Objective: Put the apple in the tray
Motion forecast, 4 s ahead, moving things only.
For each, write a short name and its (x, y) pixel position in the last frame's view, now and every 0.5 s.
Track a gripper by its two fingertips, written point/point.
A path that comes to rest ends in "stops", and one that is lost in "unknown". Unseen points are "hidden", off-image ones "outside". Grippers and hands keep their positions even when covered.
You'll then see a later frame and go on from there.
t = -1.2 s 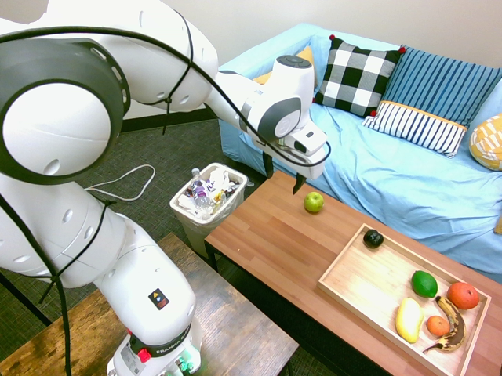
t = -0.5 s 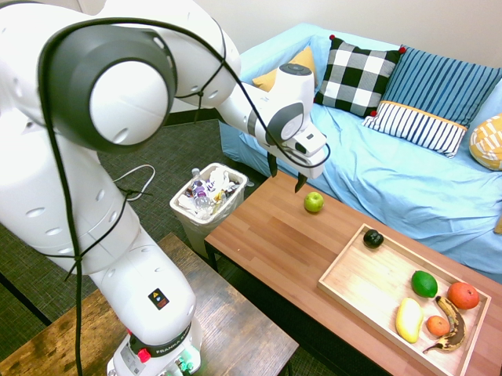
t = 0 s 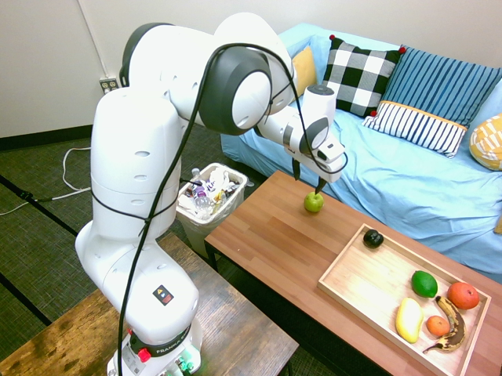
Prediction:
green apple: (314, 202) (314, 202) (314, 202) (314, 202) (317, 200) (343, 197) (353, 225) (363, 254) (372, 278)
gripper: (317, 191)/(299, 177) (318, 195)/(303, 183) (321, 203)/(306, 191) (321, 208)/(306, 196) (321, 204)/(309, 194) (351, 203)/(339, 191) (375, 251)/(365, 233) (372, 285)/(365, 265) (374, 287)/(366, 268)

